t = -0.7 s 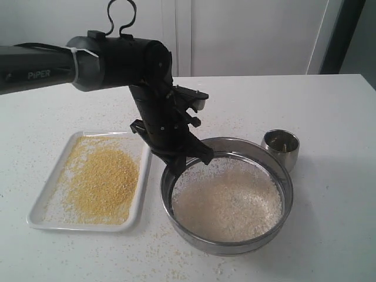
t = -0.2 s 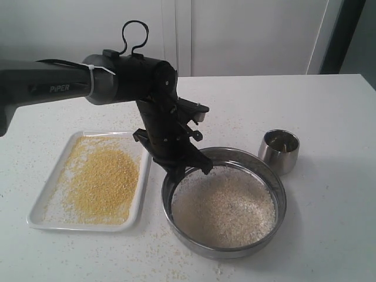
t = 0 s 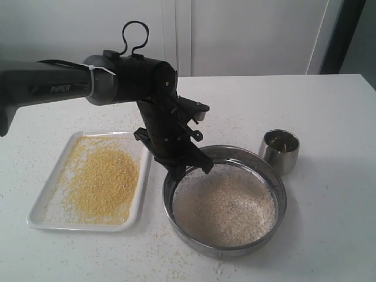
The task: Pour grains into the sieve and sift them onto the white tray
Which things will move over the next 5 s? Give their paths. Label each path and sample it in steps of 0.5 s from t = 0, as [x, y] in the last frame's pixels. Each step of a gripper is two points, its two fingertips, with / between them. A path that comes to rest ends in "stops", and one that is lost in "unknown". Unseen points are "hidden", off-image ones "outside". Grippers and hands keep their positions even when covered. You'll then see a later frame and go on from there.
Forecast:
robot's left gripper: [183, 173]/[188, 174] [183, 176]/[188, 177] [176, 172]/[200, 180] [176, 171]/[200, 179] [172, 158]/[196, 167] [178, 147]/[184, 149] [138, 123]/[140, 124] [87, 104]/[90, 104] [27, 110]/[29, 110] outside outside

